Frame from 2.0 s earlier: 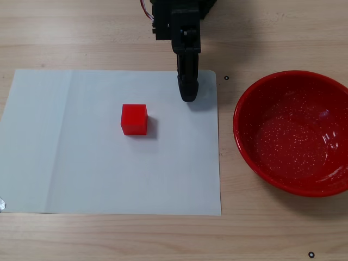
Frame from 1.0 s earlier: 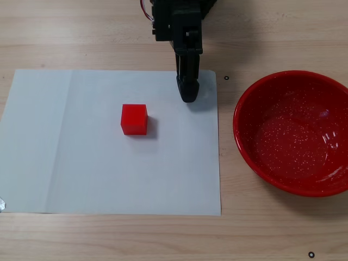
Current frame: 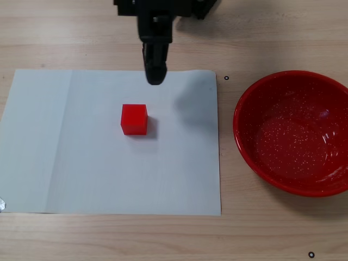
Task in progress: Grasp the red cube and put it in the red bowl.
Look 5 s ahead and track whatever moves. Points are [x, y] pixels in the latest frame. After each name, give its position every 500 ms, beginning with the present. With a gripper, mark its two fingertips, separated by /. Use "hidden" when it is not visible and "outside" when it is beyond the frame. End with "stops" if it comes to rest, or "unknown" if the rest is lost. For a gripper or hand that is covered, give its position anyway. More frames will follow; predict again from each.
red cube: [134, 120] [134, 120] [134, 120] [134, 120] [134, 120] [134, 120] [134, 120] [134, 122] [134, 123] [132, 116] [152, 107]
black gripper: [156, 84]/[156, 80] [136, 110]/[140, 75] [130, 133]/[136, 85] [126, 156]/[134, 98] [126, 159]/[134, 101] [126, 162]/[134, 104] [127, 161]/[135, 105] [128, 157]/[135, 108] [131, 148]/[136, 110] [128, 136]/[135, 103] [152, 129]/[154, 93]

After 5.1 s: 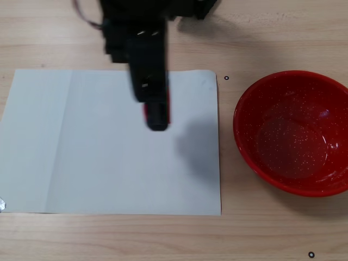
red cube: [157, 105] [255, 98] [284, 118] [313, 139] [314, 147] stops
black gripper: [158, 128]/[158, 91] [269, 117]/[248, 83] [297, 116]/[267, 84] [325, 116]/[286, 85] [313, 102]/[299, 91] [267, 98]/[261, 93] [216, 97]/[214, 93] [195, 95]/[194, 92] [195, 105]/[194, 102] [200, 105]/[198, 102] [197, 102]/[196, 99]

